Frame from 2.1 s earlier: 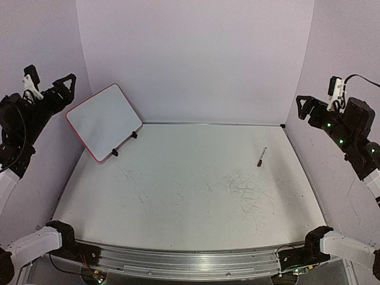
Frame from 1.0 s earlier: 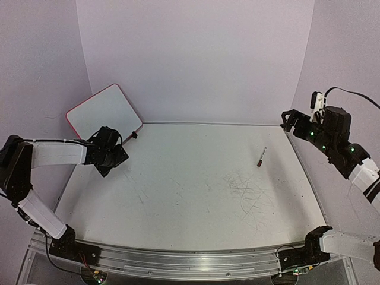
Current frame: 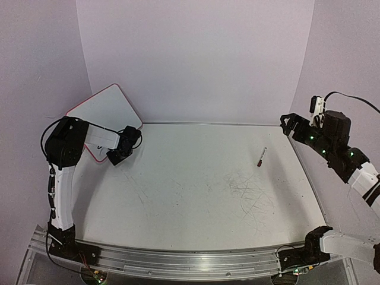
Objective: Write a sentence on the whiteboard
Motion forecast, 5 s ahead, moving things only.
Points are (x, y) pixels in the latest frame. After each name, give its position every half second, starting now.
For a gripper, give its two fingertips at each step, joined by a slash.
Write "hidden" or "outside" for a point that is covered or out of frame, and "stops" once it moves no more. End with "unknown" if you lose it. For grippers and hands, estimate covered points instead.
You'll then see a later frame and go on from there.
red-framed whiteboard: (105, 122) (105, 122) (117, 123) (146, 131) (178, 142) (182, 146) (191, 151) (200, 157) stops
white marker pen: (262, 156) (262, 156) (262, 156) (262, 156) (262, 156) (262, 156) (262, 156) (262, 156) (265, 158) (269, 158) (259, 138)
dark red marker cap: (259, 163) (259, 163) (259, 163) (259, 163) (259, 163) (259, 163) (259, 163) (259, 163) (263, 166) (269, 169) (259, 152)
robot's left gripper: (111, 159)/(118, 154) (113, 155)/(115, 154) (114, 159)/(116, 158) (144, 173)/(147, 173) (161, 182)/(164, 183) (169, 189)/(172, 189) (181, 200)/(185, 201) (178, 209)/(196, 217) (179, 182)/(203, 194) (181, 155)/(204, 160) (220, 154)/(238, 159)
robot's right gripper: (282, 117)/(301, 126) (281, 118)/(299, 127) (280, 118)/(297, 127) (269, 135)/(288, 142) (262, 151)/(282, 157) (263, 155)/(282, 162) (264, 144)/(279, 150) (261, 155)/(272, 158) (261, 156)/(268, 158) (269, 163)/(270, 163) (258, 136)/(259, 137)

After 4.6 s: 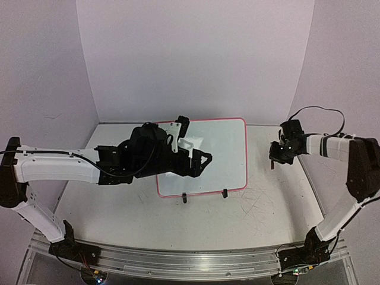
white marker pen: (273, 154) (255, 132) (238, 114) (228, 114) (220, 119) (215, 128) (214, 139) (214, 144) (212, 146) (210, 149) (209, 151)
dark red marker cap: (273, 165) (254, 148) (236, 135) (225, 136) (215, 142) (204, 148) (196, 153) (195, 157) (193, 159) (193, 161) (192, 163)
robot's left gripper: (188, 153)/(211, 158) (226, 155)/(242, 159) (231, 141)/(242, 141) (225, 140)/(230, 140) (219, 138)/(220, 138) (203, 150)/(205, 152) (198, 152)/(200, 155) (195, 156)/(197, 159) (194, 159)/(196, 162) (193, 162)/(195, 165) (193, 163)/(194, 166)
robot's right gripper: (271, 157)/(272, 157) (256, 127)/(256, 128) (236, 121)/(236, 121) (225, 124)/(225, 125) (220, 123)/(221, 125) (218, 109)/(233, 109) (210, 145)/(217, 143) (206, 152)/(210, 150) (205, 151)/(210, 149) (202, 155)/(204, 154) (201, 157)/(202, 157)

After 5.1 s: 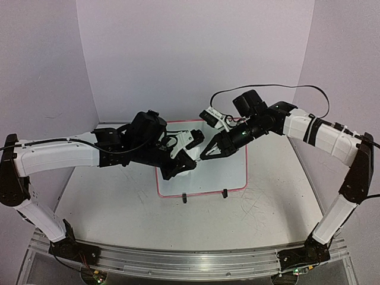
white marker pen: (209, 151) (209, 152) (255, 122) (263, 111) (271, 100) (276, 97) (277, 101) (271, 109) (222, 117) (189, 134) (178, 130)
dark red marker cap: (192, 163) (191, 164) (175, 164) hidden hidden hidden hidden (124, 195) stops
robot's left gripper: (193, 163)/(194, 167) (192, 163)/(193, 166) (174, 164)/(175, 168) (128, 153)/(131, 154) (121, 184)/(125, 184) (121, 193)/(124, 193) (114, 193)/(129, 192) (99, 156)/(117, 147) (132, 155)/(142, 149) (155, 159)/(159, 157) (159, 155)/(160, 155)
robot's right gripper: (201, 157)/(202, 157) (201, 158)/(202, 158) (253, 122)/(254, 122) (261, 114)/(262, 115) (273, 96)/(275, 97) (276, 98)/(277, 98) (276, 99)/(277, 99) (275, 109)/(277, 109) (218, 116)/(220, 116) (186, 133)/(188, 133) (175, 128)/(177, 127)

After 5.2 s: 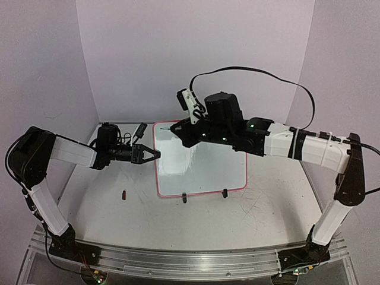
white marker pen: (175, 129) (173, 130) (171, 134) (170, 135) (170, 135) (170, 134) (170, 134) (170, 137) (169, 145) (169, 140) (169, 137)
robot's right gripper: (172, 128)/(174, 128) (170, 128)/(171, 128) (167, 136)/(169, 135) (167, 136)/(169, 135) (167, 136)/(169, 135) (167, 135)/(169, 134) (168, 134)/(170, 133) (167, 136)/(169, 135) (167, 145)/(169, 144) (166, 143)/(168, 142) (167, 136)/(169, 135)

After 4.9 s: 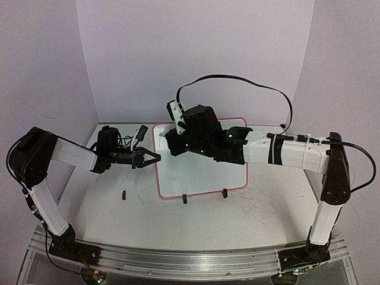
white marker pen: (169, 137) (169, 138) (169, 140) (169, 140) (170, 139) (172, 138) (175, 134) (176, 132) (175, 132) (176, 133) (176, 135)
robot's right gripper: (167, 136)/(169, 135) (167, 137)/(169, 136) (167, 140)/(168, 139) (168, 139)/(170, 139) (170, 139)/(172, 138) (171, 138)/(173, 137) (174, 135)/(176, 134) (175, 131)/(177, 131) (173, 132)/(175, 131) (174, 133)/(176, 133) (175, 135)/(177, 134)

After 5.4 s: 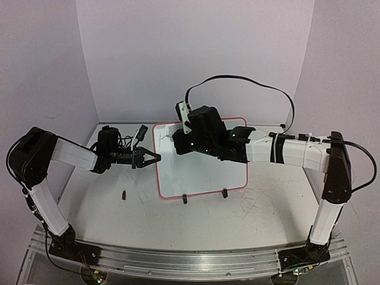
white marker pen: (176, 137) (175, 144) (175, 144) (175, 143) (178, 141) (183, 140) (182, 140) (180, 140) (179, 142) (180, 144) (181, 145)
robot's right gripper: (174, 137)/(176, 136) (174, 144)/(176, 144) (174, 144)/(176, 144) (175, 146)/(177, 145) (177, 140)/(179, 140) (181, 139)/(183, 139) (181, 139)/(183, 138) (178, 140)/(179, 140) (177, 142)/(179, 142) (179, 145)/(181, 145) (180, 144)/(182, 143)

